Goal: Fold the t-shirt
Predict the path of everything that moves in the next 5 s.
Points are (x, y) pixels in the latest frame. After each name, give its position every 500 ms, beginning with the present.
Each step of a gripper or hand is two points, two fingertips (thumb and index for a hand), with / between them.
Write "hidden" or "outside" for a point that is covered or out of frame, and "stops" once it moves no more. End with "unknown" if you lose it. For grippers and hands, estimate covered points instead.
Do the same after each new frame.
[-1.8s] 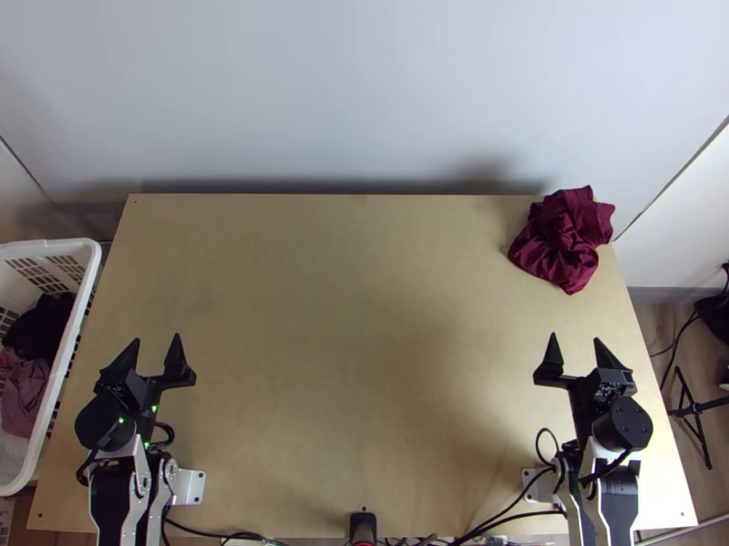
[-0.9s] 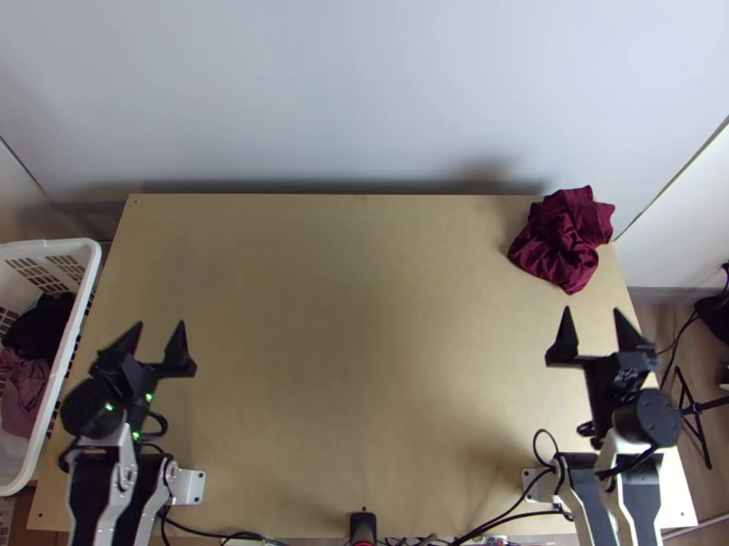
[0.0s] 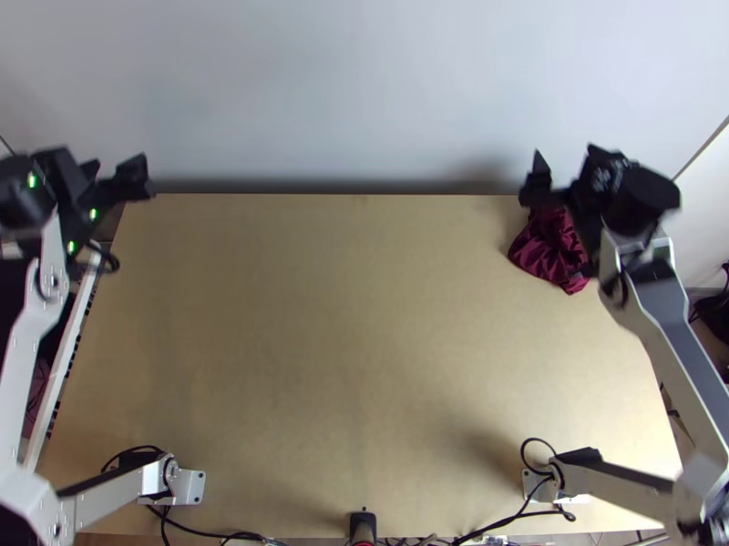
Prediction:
black printed t-shirt: (38, 328) (38, 328) (38, 328) (38, 328) (38, 328) (38, 328) (38, 328) (36, 326) (29, 317) (24, 290) (23, 266)
robot's left gripper: (102, 164)/(151, 158) (109, 147)/(154, 139) (19, 205)/(60, 186) outside/(10, 247) outside outside/(10, 298) (7, 335)/(36, 316) (26, 328)/(27, 327) outside outside outside
robot's right gripper: (530, 151)/(587, 144) (485, 139)/(537, 127) (448, 160)/(498, 143) (435, 180)/(484, 162) (441, 191)/(489, 173) (445, 198)/(495, 176) (449, 197)/(501, 173) (451, 196)/(504, 172) (449, 199)/(501, 174) (467, 200)/(521, 178) (486, 201)/(544, 180)

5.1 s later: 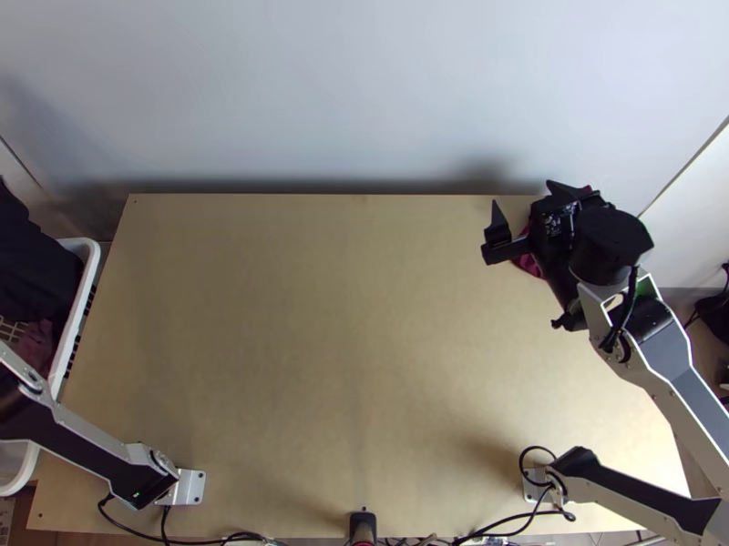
black printed t-shirt: (23, 262) (94, 276) (165, 290) (231, 304) (277, 320) (323, 335) (360, 347) stops
robot's left gripper: outside (76, 186)/(78, 185) (228, 257)/(230, 258) (310, 331)/(311, 333) (385, 346)/(386, 348) (438, 372)/(439, 374) (447, 359)/(460, 387) (400, 292)/(427, 323) (270, 227)/(308, 241) (153, 242)/(191, 240) (117, 276)/(153, 268)
robot's right gripper: (488, 201)/(547, 180) (509, 205)/(569, 187) (529, 209)/(591, 194) (532, 219)/(594, 206) (541, 239)/(601, 229) (553, 244)/(614, 237) (559, 240)/(621, 234) (564, 225)/(627, 222) (509, 229)/(563, 221) (409, 264)/(450, 245) (344, 277)/(378, 255)

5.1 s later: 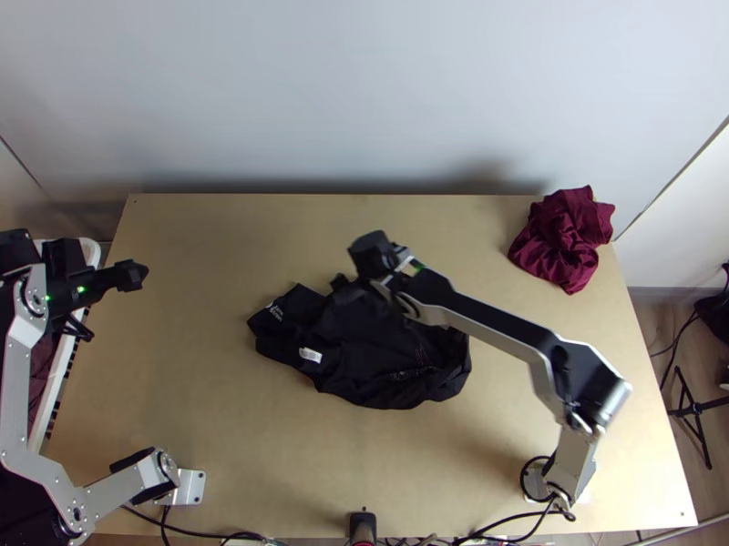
black printed t-shirt: (362, 347) (362, 347) (362, 347) (362, 347) (362, 347) (358, 339) (351, 309) (346, 271) (349, 241) (358, 231) (368, 226)
robot's left gripper: (114, 280)/(150, 271) (105, 298)/(140, 288) (95, 309)/(129, 297) (89, 316)/(123, 304) (87, 319)/(121, 306) (90, 316)/(125, 304) (104, 309)/(137, 297) (121, 302)/(155, 292) (234, 301)/(264, 309) (297, 301)/(324, 316) (291, 290)/(319, 305)
robot's right gripper: (334, 276)/(368, 254) (291, 289)/(321, 264) (274, 306)/(302, 280) (272, 333)/(299, 305) (282, 311)/(285, 309) (263, 261)/(265, 259) (261, 162)/(262, 161) (283, 72)/(284, 72) (335, 20)/(337, 19) outside outside

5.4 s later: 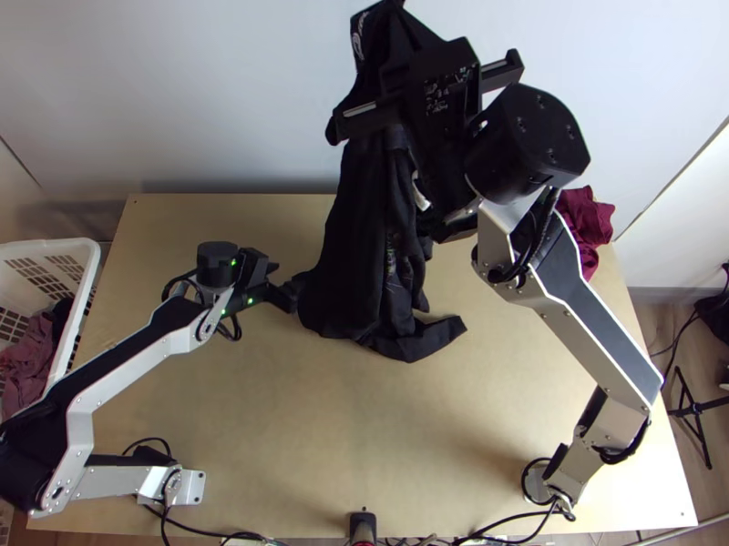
black printed t-shirt: (376, 222) (372, 224) (371, 227) (372, 230) (371, 236) (368, 242) (366, 239) (350, 211) (319, 149) (334, 130) (345, 108)
robot's left gripper: (278, 267)/(308, 285) (303, 238)/(331, 257) (322, 240)/(347, 261) (304, 257)/(329, 282) (318, 259)/(338, 291) (325, 239)/(342, 269) (358, 252)/(362, 259) (279, 217)/(279, 217) (163, 78)/(163, 78) (166, 31)/(166, 31) outside
robot's right gripper: (389, 3)/(390, 2) (377, 17)/(378, 17) (371, 28)/(373, 27) (366, 34)/(368, 34) (362, 52)/(364, 51) (347, 68)/(349, 67) (353, 66)/(354, 66) (372, 42)/(374, 41) outside outside outside

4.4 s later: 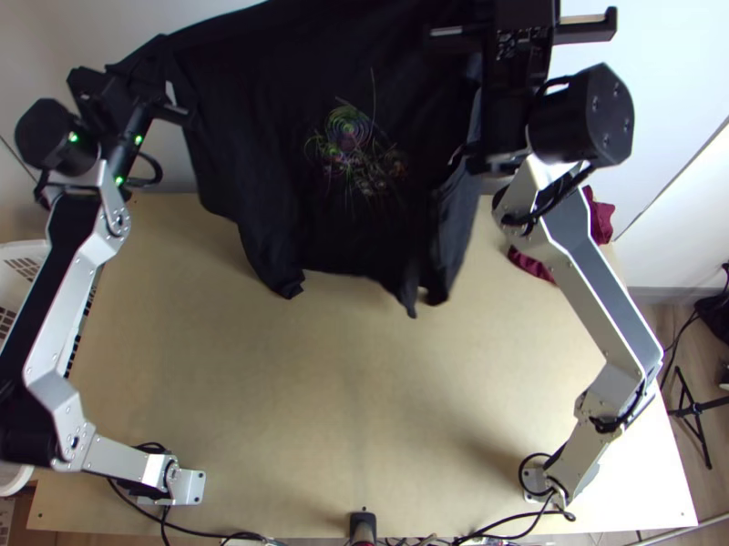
black printed t-shirt: (333, 133) (343, 111) (351, 102) (370, 160) (374, 235) (364, 273) (378, 314) (374, 313) (364, 314) (347, 318) (351, 319)
robot's left gripper: (163, 36)/(163, 36) outside outside (210, 105)/(210, 105) (229, 222)/(229, 222) (201, 264)/(201, 264) (131, 298)/(131, 298) outside (114, 198)/(114, 198) (220, 209)/(220, 209) (264, 192)/(264, 192)
robot's right gripper: outside outside outside (555, 27)/(556, 27) (509, 158)/(510, 157) (552, 212)/(553, 211) (647, 232)/(648, 232) outside (616, 129)/(618, 128) (479, 178)/(480, 177) (475, 184)/(475, 184)

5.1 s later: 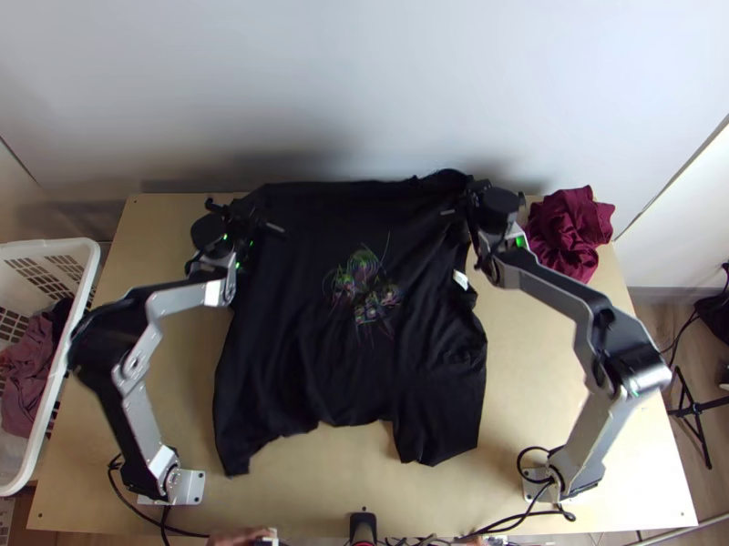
black printed t-shirt: (351, 315) (352, 296) (351, 298) (351, 298) (350, 302) (350, 318) (350, 326) stops
hand on the left: (253, 544)/(271, 531) (260, 543)/(279, 530) (260, 543)/(275, 519) (256, 537)/(263, 512) outside outside outside outside outside outside outside
robot's left gripper: (264, 184)/(264, 184) (266, 170)/(266, 170) (257, 160)/(276, 170) (251, 145)/(286, 164) (238, 140)/(273, 162) (256, 173)/(288, 199) (285, 202)/(308, 236) (306, 211)/(320, 249) (324, 253)/(323, 295) (296, 263)/(293, 308) (233, 233)/(245, 273)
robot's right gripper: (475, 177)/(475, 177) (469, 159)/(470, 159) (455, 168)/(494, 158) (459, 181)/(502, 168) (463, 192)/(504, 178) (440, 251)/(476, 229) (444, 292)/(476, 266) (446, 273)/(481, 244) (454, 274)/(485, 243) (450, 265)/(478, 234) (435, 248)/(465, 218)

